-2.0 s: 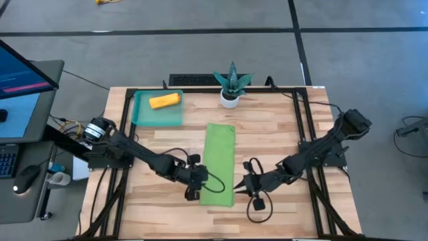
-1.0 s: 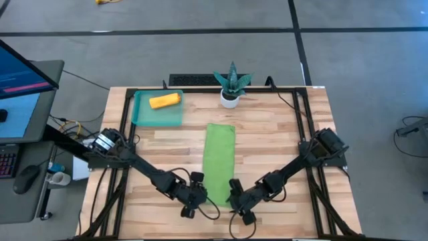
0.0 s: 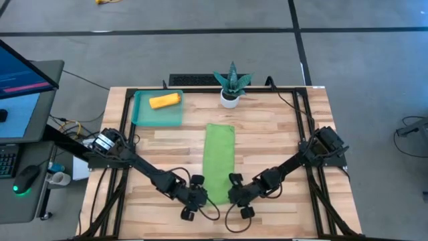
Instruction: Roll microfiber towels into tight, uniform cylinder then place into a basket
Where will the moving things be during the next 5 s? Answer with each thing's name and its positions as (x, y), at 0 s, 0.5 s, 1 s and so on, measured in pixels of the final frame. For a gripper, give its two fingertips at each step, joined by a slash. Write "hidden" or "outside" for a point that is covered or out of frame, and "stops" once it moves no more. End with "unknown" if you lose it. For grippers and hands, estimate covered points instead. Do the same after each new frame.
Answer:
green microfiber towel: (218, 164) (218, 164) (218, 164) (220, 167) (222, 170) stops
robot's left gripper: (206, 199)/(204, 206) (207, 198)/(204, 206) (207, 200)/(205, 206) (208, 202)/(207, 203) (208, 206)/(208, 206) (206, 212)/(206, 212) (207, 194)/(207, 194) (207, 168)/(207, 168) (209, 162)/(209, 162) (207, 160)/(207, 162) (197, 166)/(197, 169)
robot's right gripper: (232, 204)/(231, 198) (232, 202)/(231, 199) (232, 202)/(231, 199) (235, 207)/(235, 207) (237, 210)/(237, 210) (239, 219)/(239, 219) (239, 197)/(239, 197) (238, 170)/(238, 170) (238, 165)/(238, 165) (238, 163)/(238, 162) (235, 161)/(235, 161)

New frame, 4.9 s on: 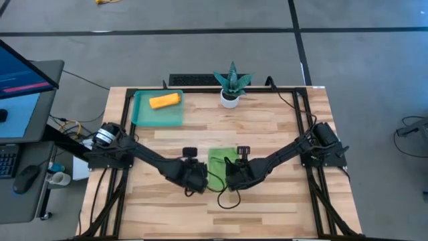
robot's left gripper: (199, 164)/(199, 167) (194, 169)/(194, 172) (194, 169)/(194, 172) (194, 169)/(194, 172) (197, 168)/(198, 171) (210, 170)/(211, 173) (213, 172)/(213, 176) (215, 171)/(215, 175) (217, 173)/(217, 177) (216, 178)/(217, 181) (212, 181)/(212, 184)
robot's right gripper: (236, 162)/(236, 162) (233, 159)/(233, 159) (231, 153)/(231, 153) (230, 155)/(230, 152) (236, 152)/(237, 143) (240, 144)/(242, 135) (246, 158)/(248, 149) (238, 170)/(239, 161) (231, 183)/(231, 175) (228, 185)/(228, 182) (231, 185)/(231, 184)

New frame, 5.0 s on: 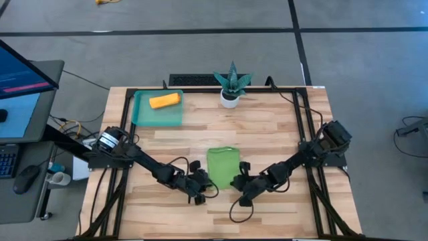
robot's left gripper: (212, 181)/(212, 184) (210, 183)/(211, 186) (216, 185)/(216, 188) (215, 184)/(215, 187) (203, 180)/(203, 184) (207, 192)/(207, 195) (210, 192)/(210, 197) (211, 191)/(210, 199) (210, 187)/(209, 195) (207, 185)/(207, 193) (205, 184)/(205, 188)
robot's right gripper: (231, 185)/(231, 184) (233, 186)/(233, 185) (231, 181)/(231, 180) (234, 183)/(234, 182) (238, 180)/(238, 179) (236, 194)/(235, 193) (235, 195)/(235, 190) (233, 195)/(232, 187) (231, 192)/(230, 184) (230, 191)/(230, 183) (230, 191)/(230, 187)

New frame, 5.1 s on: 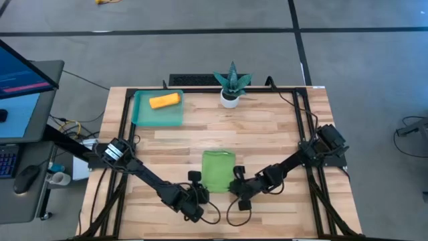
green microfiber towel: (218, 172) (220, 187) (216, 185) stops
robot's left gripper: (205, 186)/(205, 187) (204, 201)/(204, 201) (202, 208)/(202, 208) (201, 209)/(201, 209) (201, 211)/(201, 212) (196, 213)/(196, 215) (205, 215)/(205, 219) (212, 210)/(212, 210) (208, 205)/(208, 205) (204, 200)/(204, 200) (203, 200)/(203, 200)
robot's right gripper: (230, 191)/(230, 189) (233, 210)/(233, 209) (232, 205)/(232, 205) (232, 204)/(232, 204) (231, 198)/(231, 198) (231, 196)/(232, 195) (231, 196)/(231, 195) (231, 196)/(231, 196) (231, 197)/(231, 197) (231, 199)/(231, 198) (233, 204)/(235, 200)

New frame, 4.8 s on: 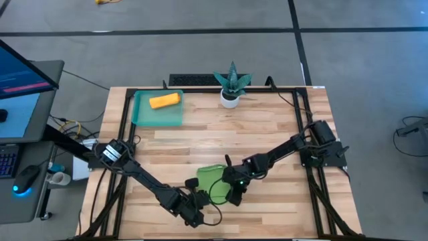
robot's left gripper: (203, 201)/(203, 201) (203, 200)/(203, 200) (202, 200)/(202, 200) (202, 200)/(202, 200) (202, 199)/(202, 199) (207, 205)/(207, 205) (209, 207)/(209, 210) (209, 199)/(208, 208) (206, 194)/(206, 202) (205, 195)/(205, 196) (204, 198)/(204, 199)
robot's right gripper: (231, 204)/(233, 200) (239, 200)/(240, 195) (231, 205)/(230, 199) (229, 196)/(229, 196) (230, 193)/(230, 192) (230, 194)/(230, 193) (229, 194)/(230, 193) (229, 195)/(229, 194) (230, 195)/(230, 194) (232, 200)/(232, 199) (231, 202)/(231, 197)

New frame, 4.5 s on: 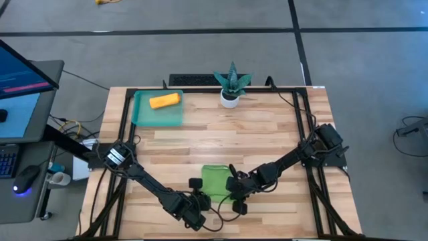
robot's left gripper: (205, 195)/(205, 196) (204, 198)/(204, 199) (204, 199)/(204, 199) (204, 199)/(204, 199) (204, 199)/(204, 199) (204, 199)/(204, 200) (204, 200)/(204, 200) (204, 200)/(204, 200) (204, 200)/(204, 200) (204, 200)/(204, 201) (203, 207)/(203, 207)
robot's right gripper: (232, 200)/(232, 199) (231, 202)/(231, 197) (239, 201)/(239, 194) (238, 213)/(236, 206) (233, 204)/(230, 194) (231, 201)/(230, 192) (235, 198)/(233, 187) (232, 204)/(229, 193) (230, 202)/(229, 192) (229, 196)/(229, 189) (234, 212)/(234, 211)

